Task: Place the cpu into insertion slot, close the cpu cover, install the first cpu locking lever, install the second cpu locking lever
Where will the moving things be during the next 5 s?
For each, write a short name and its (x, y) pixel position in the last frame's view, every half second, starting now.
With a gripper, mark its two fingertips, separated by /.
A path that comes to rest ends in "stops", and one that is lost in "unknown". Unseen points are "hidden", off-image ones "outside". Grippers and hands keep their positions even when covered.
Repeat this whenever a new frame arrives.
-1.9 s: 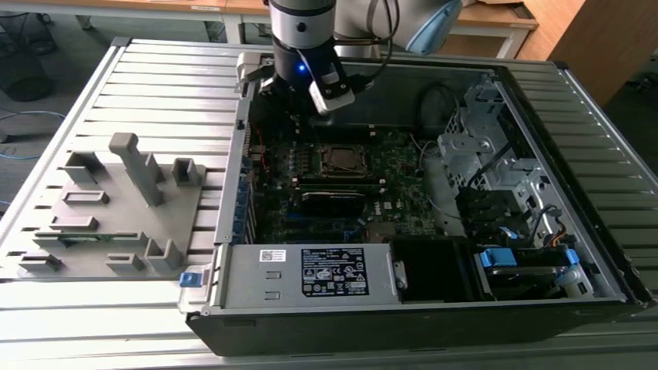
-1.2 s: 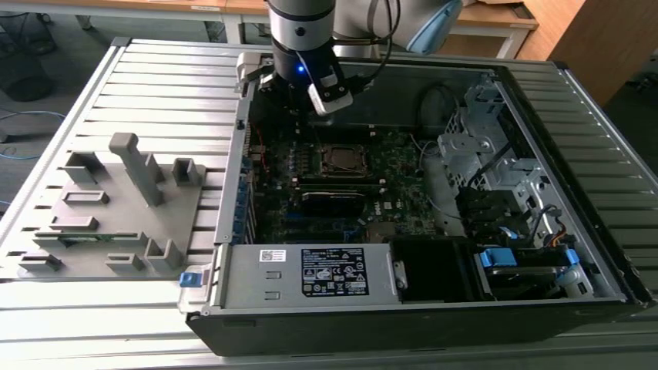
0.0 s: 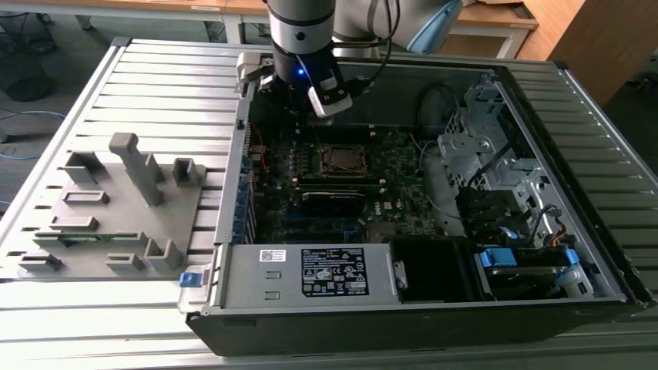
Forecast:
metal CPU locking lever: (316, 134) (316, 134) (319, 133) (324, 132) (332, 133) (337, 136) stops
gripper: (306, 124)/(306, 124) (306, 121)/(306, 121) (308, 121)/(308, 121) (315, 122)/(315, 122) (324, 122)/(324, 122) (329, 122)/(329, 122) (329, 122)/(329, 122) (329, 125)/(329, 125) (329, 128)/(329, 128) stops

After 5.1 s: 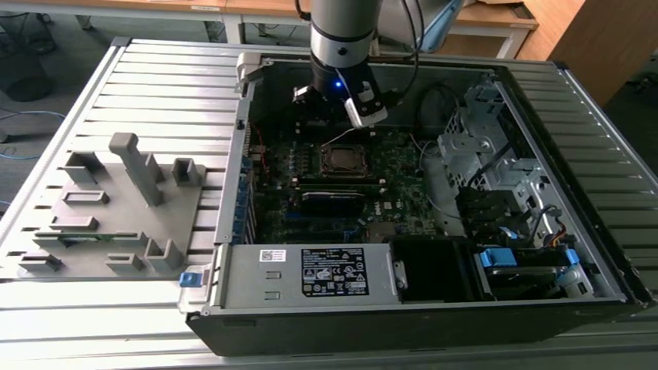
gripper: (333, 132)/(333, 132) (337, 133)/(337, 133) (339, 132)/(339, 132) (341, 132)/(340, 132) (341, 133)/(341, 133) (341, 133)/(341, 133) (344, 132)/(343, 132) (347, 133)/(347, 133) stops

